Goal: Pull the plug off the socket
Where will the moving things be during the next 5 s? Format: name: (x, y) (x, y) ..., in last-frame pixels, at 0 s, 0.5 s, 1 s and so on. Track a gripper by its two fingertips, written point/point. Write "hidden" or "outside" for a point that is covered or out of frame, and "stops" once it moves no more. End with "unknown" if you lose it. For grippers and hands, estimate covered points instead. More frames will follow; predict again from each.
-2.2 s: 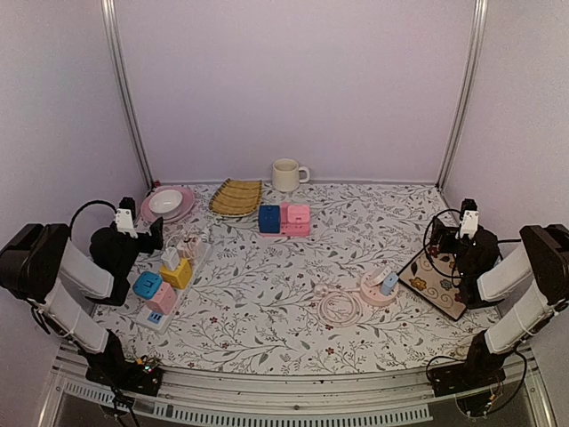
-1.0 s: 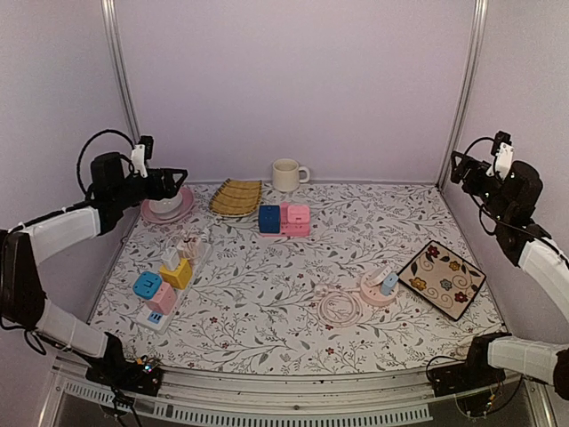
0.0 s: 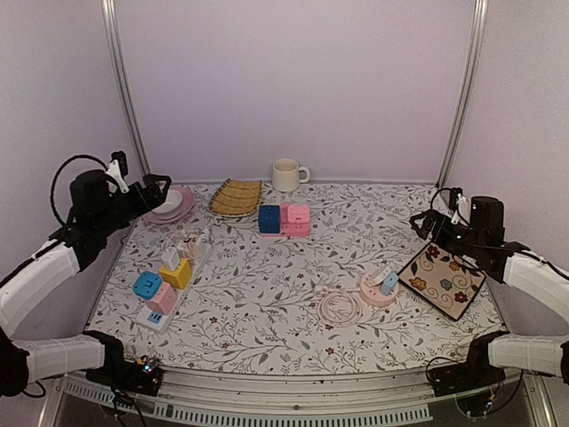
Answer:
round pink socket: (378, 290) (378, 290) (338, 296) (323, 298) (321, 298) (320, 298) (319, 298) (319, 298) (320, 295) stops
coiled pink cord: (339, 308) (339, 308) (297, 309) (281, 310) stops
white plug adapter: (379, 276) (379, 276) hidden (320, 284) (320, 284) (320, 284) (319, 284) (318, 282) (319, 278) (319, 274) (318, 272)
light blue plug: (389, 284) (389, 284) (348, 291) (332, 293) (330, 293) (331, 291) (329, 291) (328, 293) (329, 290) (330, 287) (331, 286)
robot's left gripper: (147, 192)/(170, 180) (215, 227)/(245, 231) (216, 223)/(249, 229) (242, 243)/(271, 250) (259, 263)/(284, 265) (265, 266)/(289, 263) (266, 273)/(288, 270) (294, 277)/(313, 286) (303, 282)/(317, 291) (305, 280)/(313, 286) (306, 280)/(311, 284)
robot's right gripper: (411, 220)/(432, 232) (374, 266)/(397, 273) (324, 284)/(351, 285) (324, 277)/(351, 271) (321, 297)/(344, 284) (321, 298)/(340, 287) (319, 290)/(332, 284) (322, 286)/(343, 278) (327, 289)/(357, 278) (329, 288)/(356, 279) (330, 290)/(350, 283)

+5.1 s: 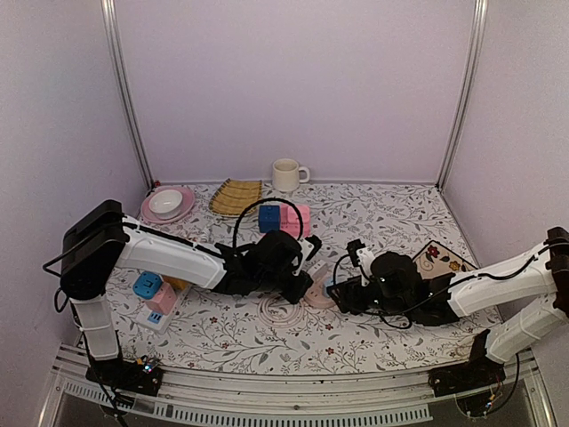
round pink socket: (320, 292) (320, 291) (319, 290) (316, 290) (311, 291) (306, 292) (305, 294) (313, 294) (320, 295) (333, 297) (335, 297)
coiled pink cord: (281, 309) (281, 308) (282, 306) (279, 305) (273, 306) (267, 306) (265, 308) (272, 306) (279, 306) (290, 308) (292, 309)
robot's left gripper: (306, 280)/(311, 284) (311, 273)/(319, 279) (315, 268)/(321, 272) (309, 268)/(317, 273) (308, 269)/(312, 272) (300, 271)/(305, 274) (300, 275)/(304, 278) (313, 270)/(318, 274) (276, 258)/(281, 260) (271, 251)/(275, 252) (269, 257)/(277, 258)
robot's right gripper: (328, 290)/(348, 283) (321, 291)/(339, 283) (321, 290)/(339, 282) (321, 284)/(339, 275) (317, 282)/(331, 276) (312, 287)/(325, 281) (310, 291)/(324, 285) (317, 290)/(331, 283) (322, 290)/(337, 284) (337, 294)/(351, 287) (337, 294)/(352, 288)

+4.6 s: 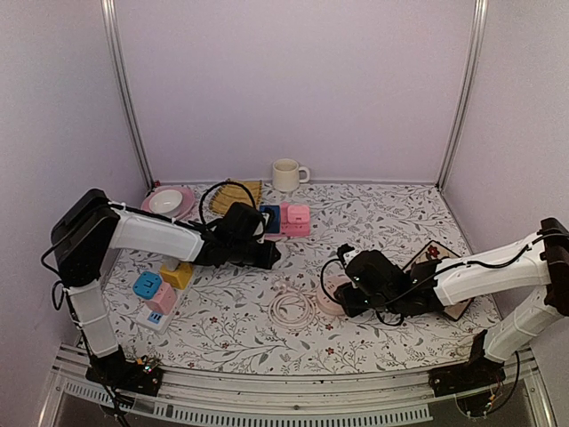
round pink socket: (335, 297) (335, 297) (333, 296) (328, 296) (319, 289) (311, 272) (307, 267) (309, 262) (310, 260) (315, 255) (307, 260)
coiled pink cord: (292, 309) (292, 309) (290, 309) (287, 309) (279, 302) hidden hidden hidden (276, 252) (281, 247) (275, 249)
light blue plug: hidden hidden hidden hidden hidden (321, 270) (318, 270) (320, 270) (319, 270) (323, 265) (326, 257)
robot's left gripper: (272, 254)/(277, 255) (266, 256)/(277, 258) (257, 249)/(279, 253) (266, 255)/(290, 260) (281, 284)/(303, 282) (284, 280)/(305, 275) (292, 269)/(304, 266) (294, 265)/(301, 263) (293, 262)/(301, 261) (297, 257)/(307, 258) (289, 262)/(299, 263)
robot's right gripper: (337, 294)/(352, 287) (337, 294)/(352, 288) (335, 293)/(350, 287) (333, 292)/(347, 286) (324, 280)/(339, 277) (320, 262)/(334, 262) (315, 266)/(328, 265) (316, 267)/(330, 265) (317, 269)/(331, 266) (324, 265)/(337, 263) (329, 255)/(341, 252)

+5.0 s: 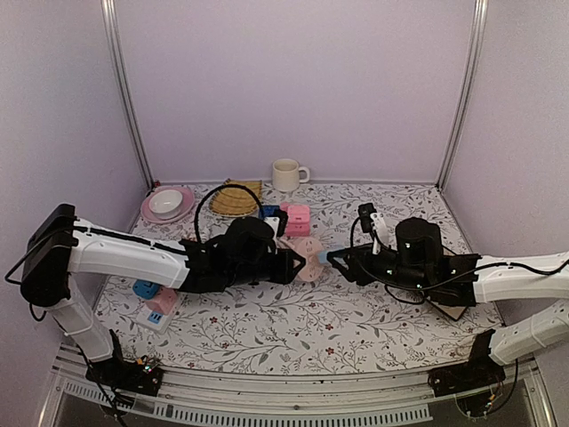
round pink socket: (308, 260) (286, 255) (266, 251) (265, 252) (269, 254) (297, 266) (345, 286) (361, 305) stops
coiled pink cord: (276, 249) (256, 246) (238, 244) (238, 245) (239, 245) hidden hidden hidden hidden (323, 290) (323, 290)
light blue plug: (326, 257) (317, 269) (306, 282) (290, 302) (294, 314) stops
robot's left gripper: (292, 259)/(302, 260) (273, 265)/(283, 267) (250, 250)/(260, 251) (250, 252)/(260, 252) (252, 253)/(262, 254) (282, 265)/(291, 267) (334, 283)/(342, 285) (341, 292)/(358, 297) (325, 279)/(350, 287) (274, 221)/(305, 224) (257, 203)/(286, 205)
robot's right gripper: (330, 256)/(341, 254) (326, 260)/(338, 257) (298, 281)/(310, 279) (283, 294)/(295, 291) (286, 299)/(305, 294) (316, 268)/(346, 264) (344, 255)/(376, 254) (357, 252)/(390, 251) (357, 255)/(390, 253) stops

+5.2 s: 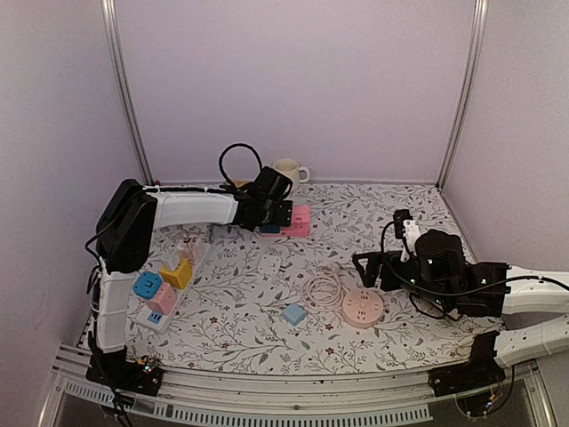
white plug adapter: (269, 264) (269, 264) (267, 276) (261, 297) (259, 303) stops
pink triangular socket: (285, 223) (285, 224) (274, 250) (290, 276) (296, 284) (301, 283) stops
dark blue cube plug: (269, 219) (269, 220) (256, 243) (269, 267) (273, 275) (278, 274) stops
pink square plug: (299, 214) (298, 215) (287, 241) (301, 270) (305, 279) (310, 277) (311, 277) (311, 277) (311, 280) (314, 278) (321, 255)
robot's left gripper: (255, 209)/(283, 211) (257, 212)/(278, 214) (244, 233)/(265, 237) (262, 257)/(282, 265) (265, 263)/(285, 272) (271, 261)/(291, 271) stops
robot's right gripper: (354, 258)/(386, 256) (351, 261)/(384, 259) (330, 254)/(361, 252) (306, 273)/(332, 267) (310, 275)/(332, 271) (307, 286)/(320, 284) (301, 279)/(310, 277) (300, 278)/(310, 275) (306, 277)/(310, 275) (306, 276)/(311, 274) (323, 242)/(327, 242)

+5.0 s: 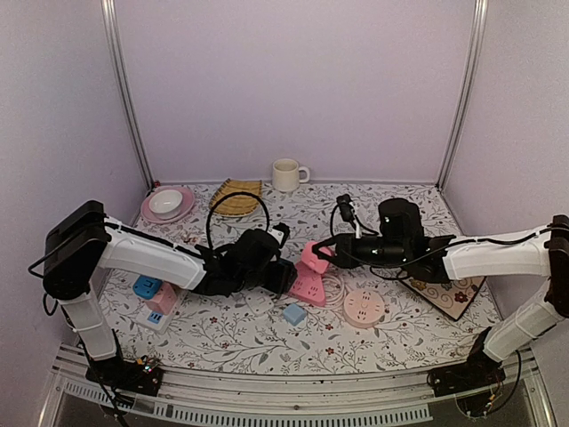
pink triangular socket: (304, 285) (293, 284) (289, 284) (287, 282) (289, 274) (291, 266) (295, 265) (296, 258) (322, 244) (311, 238) (309, 243)
dark blue cube plug: (282, 276) (270, 278) (266, 278) (263, 276) (262, 269) (263, 264) (267, 264) (265, 259) (270, 241) (274, 247) (278, 259)
pink square plug: (316, 257) (367, 238) (370, 249) (370, 255) (370, 255) hidden hidden hidden (370, 255) stops
robot's left gripper: (273, 264)/(294, 272) (261, 266)/(282, 273) (254, 266)/(275, 273) (253, 264)/(274, 271) (253, 255)/(275, 262) (258, 252)/(279, 261) (260, 251)/(281, 261) (256, 246)/(277, 256) (259, 227)/(279, 237) (263, 237)/(284, 242) (268, 254)/(289, 259)
robot's right gripper: (315, 248)/(319, 248) (366, 231)/(369, 232) (368, 241)/(379, 245) (371, 233)/(390, 239) (314, 259)/(334, 259) (294, 263)/(310, 265) (295, 259)/(301, 260) (293, 250)/(300, 251) (319, 239)/(327, 241) (308, 232)/(314, 234) (303, 229)/(318, 234)

